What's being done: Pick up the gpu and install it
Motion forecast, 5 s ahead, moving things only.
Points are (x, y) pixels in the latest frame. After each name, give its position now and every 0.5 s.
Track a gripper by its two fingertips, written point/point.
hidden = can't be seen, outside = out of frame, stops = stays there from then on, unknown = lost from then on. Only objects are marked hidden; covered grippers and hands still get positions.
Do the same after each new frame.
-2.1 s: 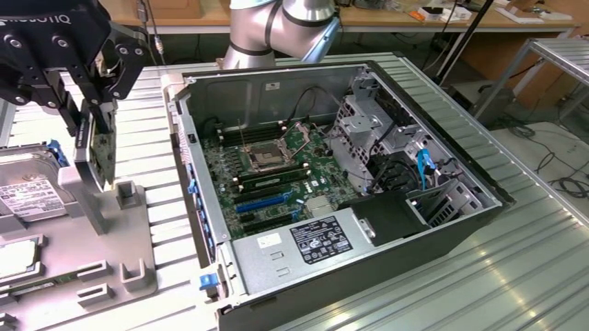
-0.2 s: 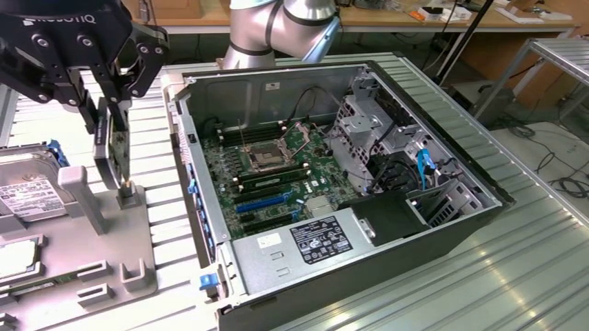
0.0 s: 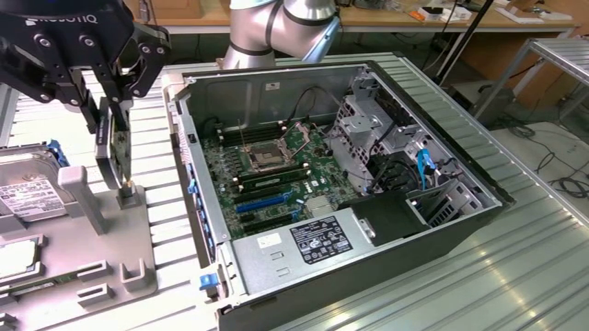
graphics card: (115, 140) (120, 138) (125, 137) (130, 136) (133, 136) (135, 135) (137, 134) (139, 134) (141, 133) stops
gripper: (123, 123)/(103, 125) (128, 122)/(109, 124) (134, 121)/(115, 123) (138, 121)/(119, 123) (141, 121)/(122, 122) (143, 120)/(125, 122) (146, 120)/(127, 122) (148, 120)/(130, 121) (150, 119)/(131, 121) stops

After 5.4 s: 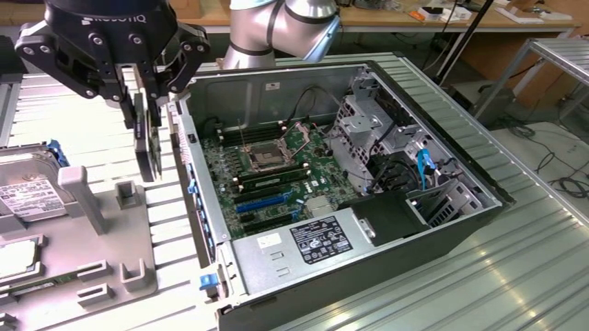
graphics card: (147, 131) (154, 130) (160, 128) (166, 126) (170, 125) (176, 123) (183, 122) (189, 121) (195, 120) (201, 119) (206, 118)
gripper: (156, 118)/(138, 120) (162, 118)/(144, 119) (169, 117)/(151, 118) (174, 116)/(157, 118) (179, 115)/(161, 117) (183, 115)/(166, 116) (191, 114)/(174, 115) (197, 113)/(181, 114) (203, 112)/(186, 113) (209, 111)/(193, 113) (215, 110)/(199, 112)

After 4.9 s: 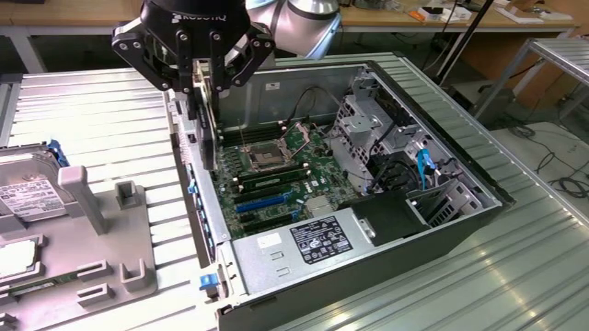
graphics card: (205, 119) (210, 117) (215, 116) (219, 116) (223, 115) (227, 115) (231, 114) (234, 114) (238, 113) (243, 112) (246, 111)
gripper: (214, 110)/(198, 112) (219, 110)/(203, 111) (224, 109)/(208, 110) (227, 109)/(211, 110) (230, 108)/(215, 109) (234, 108)/(219, 109) (238, 107)/(223, 108) (242, 107)/(226, 108) (245, 106)/(231, 107) (250, 105)/(235, 107) (253, 105)/(239, 106)

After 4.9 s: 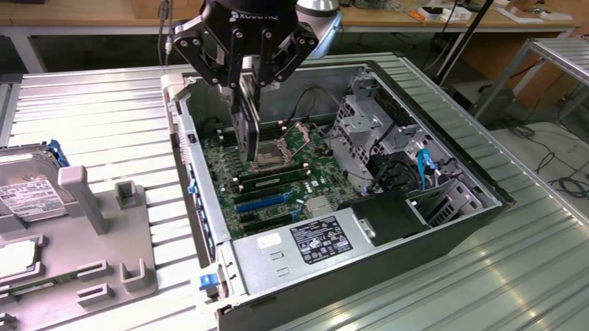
graphics card: (246, 111) (249, 111) (253, 110) (258, 110) (263, 109) (267, 109) (270, 108) (274, 107) (277, 107) (283, 106) (288, 105)
gripper: (253, 105)/(238, 106) (256, 104)/(241, 106) (259, 104)/(245, 105) (264, 103)/(250, 104) (270, 102)/(256, 103) (274, 101)/(260, 102) (277, 100)/(263, 102) (280, 100)/(266, 101) (285, 99)/(272, 100) (298, 97)/(285, 98) (310, 96)/(297, 97)

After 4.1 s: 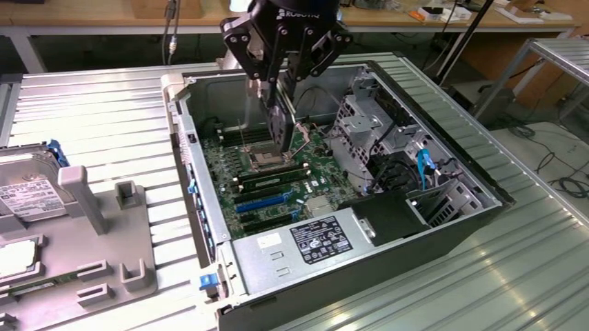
graphics card: (278, 107) (284, 106) (289, 105) (295, 104) (301, 103) stops
gripper: (287, 99)/(274, 100) (300, 97)/(287, 98) (310, 96)/(297, 97) stops

